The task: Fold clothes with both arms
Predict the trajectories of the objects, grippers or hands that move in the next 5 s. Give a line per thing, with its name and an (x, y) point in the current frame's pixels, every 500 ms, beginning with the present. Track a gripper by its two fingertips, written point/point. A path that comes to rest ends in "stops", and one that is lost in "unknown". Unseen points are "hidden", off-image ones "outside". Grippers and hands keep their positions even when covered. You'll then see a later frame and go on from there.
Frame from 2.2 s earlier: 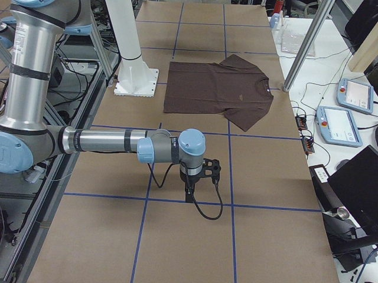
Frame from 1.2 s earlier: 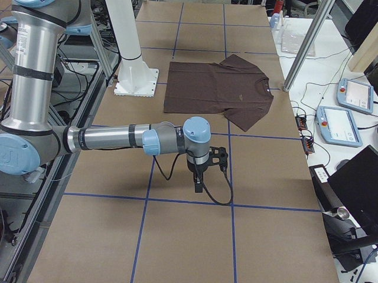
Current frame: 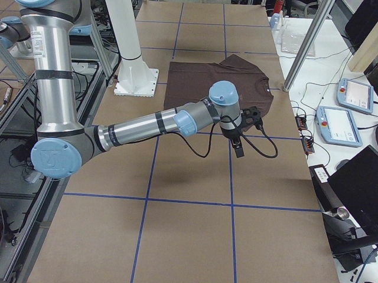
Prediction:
robot's right gripper: (234, 138)/(239, 156) (249, 121)/(255, 138) (256, 112)/(259, 127) (250, 115)/(251, 125) (247, 121)/(249, 130) (246, 123)/(247, 131) (245, 124)/(247, 132) (245, 124)/(247, 132) (245, 124)/(246, 132) (245, 126)/(246, 131) (247, 124)/(247, 124)

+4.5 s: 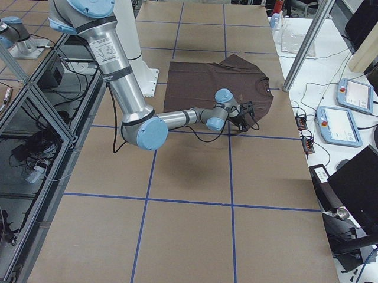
robot's left gripper: outside outside outside outside outside outside (227, 5)/(222, 10) (228, 27)/(227, 31) (234, 43)/(235, 45) (235, 51)/(235, 53) (233, 54)/(234, 56)
robot's right gripper: (245, 126)/(246, 131) (247, 124)/(247, 124) (251, 106)/(251, 107) (247, 91)/(247, 91) (244, 89)/(244, 92) (246, 78)/(248, 88) (250, 84)/(253, 95) (251, 93)/(256, 106) (250, 95)/(256, 109) stops

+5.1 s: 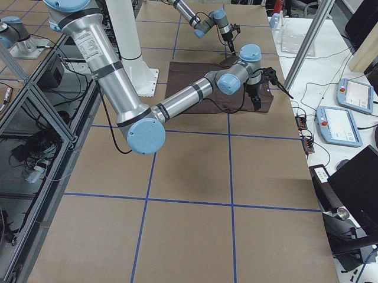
robot's left gripper: (233, 54)/(234, 56) (233, 54)/(233, 56) (234, 56)/(234, 56) (236, 56)/(236, 56) (233, 65)/(233, 65) (232, 69)/(232, 70) (229, 60)/(229, 66) (213, 52)/(212, 57) (190, 54)/(189, 58) (177, 56)/(177, 60) (172, 59)/(172, 62)
robot's right gripper: (250, 96)/(256, 109) (250, 97)/(256, 110) (250, 97)/(256, 110) (250, 98)/(256, 111) (250, 98)/(256, 111) (250, 98)/(255, 111) (243, 94)/(247, 108) (216, 86)/(218, 99) (188, 83)/(187, 96) (177, 86)/(176, 98) (175, 86)/(174, 98)

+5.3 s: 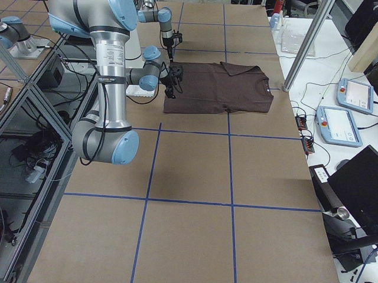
robot's right gripper: (175, 86)/(174, 98) (175, 86)/(174, 98) (175, 86)/(174, 98) (175, 86)/(174, 98) (175, 86)/(174, 98) (175, 87)/(174, 99) (175, 96)/(172, 105) (172, 102)/(170, 108) (172, 102)/(169, 109) (171, 105)/(169, 112) (170, 107)/(169, 112)

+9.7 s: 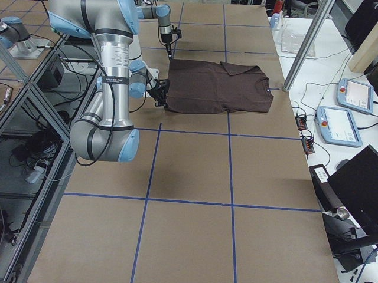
dark brown T-shirt: (217, 87) (206, 81) (205, 79) (210, 80) (215, 81) (217, 82) stops
robot's left gripper: (170, 60)/(170, 60) (162, 40)/(162, 40) (166, 30)/(166, 30) (193, 29)/(193, 29) (211, 35)/(211, 35) (222, 47)/(222, 47) (227, 55)/(227, 55) (227, 57)/(227, 57) (227, 56)/(227, 57) (222, 49)/(222, 55) (205, 51)/(205, 57)
robot's right gripper: (167, 108)/(167, 108) (160, 89)/(160, 89) (163, 76)/(163, 76) (191, 74)/(191, 74) (219, 87)/(219, 87) (233, 95)/(233, 95) (235, 100)/(235, 100) (235, 102)/(235, 103) (235, 102)/(235, 104) (236, 94)/(235, 102) (234, 89)/(234, 99)

